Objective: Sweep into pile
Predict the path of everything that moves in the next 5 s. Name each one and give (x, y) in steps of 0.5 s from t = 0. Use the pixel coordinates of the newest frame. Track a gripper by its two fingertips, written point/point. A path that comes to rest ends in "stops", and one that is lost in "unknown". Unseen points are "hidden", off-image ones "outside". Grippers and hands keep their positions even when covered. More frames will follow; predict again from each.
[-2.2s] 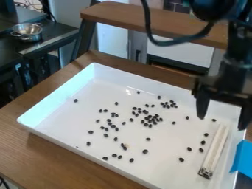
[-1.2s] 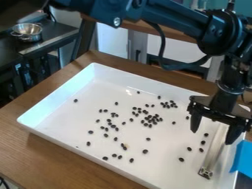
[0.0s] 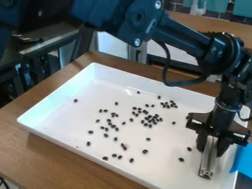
silver metal bar: (211, 151) (190, 149) (162, 143) (137, 138) (113, 132) (89, 127) (80, 122) (142, 123) (188, 134) (201, 135) (215, 138)
black beans: (139, 124) (138, 124) (136, 123) (130, 122) (122, 120) (115, 118) (111, 117) stops
robot gripper: (200, 151)/(219, 156) (181, 149)/(199, 155) (154, 142)/(170, 148) (130, 136)/(145, 143) (107, 129)/(121, 137) (84, 123)/(98, 131) (75, 120)/(89, 127) (135, 121)/(151, 126) (179, 133)/(196, 138) (192, 135)/(210, 140) (205, 138)/(222, 143)

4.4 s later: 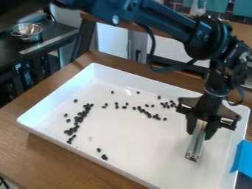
silver metal bar: (199, 134) (212, 138) (216, 138) (207, 133) (198, 129) (172, 119) (151, 115) (135, 112) (115, 110) (88, 115) (72, 122)
black beans: (111, 117) (111, 117) (111, 117) (110, 117) (110, 117) (109, 117) (104, 116) (99, 116) (91, 116) (78, 118) (66, 121)
robot gripper: (190, 134)/(207, 140) (203, 137)/(220, 143) (207, 137)/(224, 143) (198, 133)/(215, 138) (190, 129)/(206, 134) (165, 120)/(180, 125) (144, 116)/(159, 119) (128, 116)/(143, 115) (108, 116)/(122, 113) (80, 122)/(96, 118) (63, 129)/(80, 125)

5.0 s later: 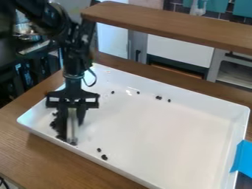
silver metal bar: (72, 122) (110, 121) (147, 118) (159, 117) (166, 117) (169, 115) (154, 107) (136, 99) (126, 96) (114, 96) (93, 106)
black beans: (66, 121) (65, 121) (65, 121) (65, 121) (65, 121) (66, 120) (69, 117) (71, 114) (70, 114) (69, 114) (68, 115)
white tray: (142, 127) (142, 127) (142, 127) (142, 127) (142, 127) (143, 126) (145, 124) (147, 122) stops
robot gripper: (63, 129)/(80, 125) (103, 122)/(119, 123) (141, 117)/(156, 121) (152, 117)/(167, 121) (159, 118)/(174, 121) (162, 116)/(177, 120) (147, 108)/(161, 112) (130, 101)/(143, 103) (120, 98)/(132, 98) (107, 99)/(119, 95) (85, 109)/(99, 105)

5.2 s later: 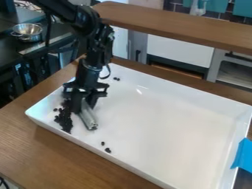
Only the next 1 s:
silver metal bar: (85, 110) (73, 118) (83, 122)
black beans: (67, 116) (61, 119) (58, 125)
white tray: (146, 123) (145, 124) (143, 127)
robot gripper: (77, 114)/(91, 109) (64, 122)/(79, 118) (76, 126)/(92, 122)

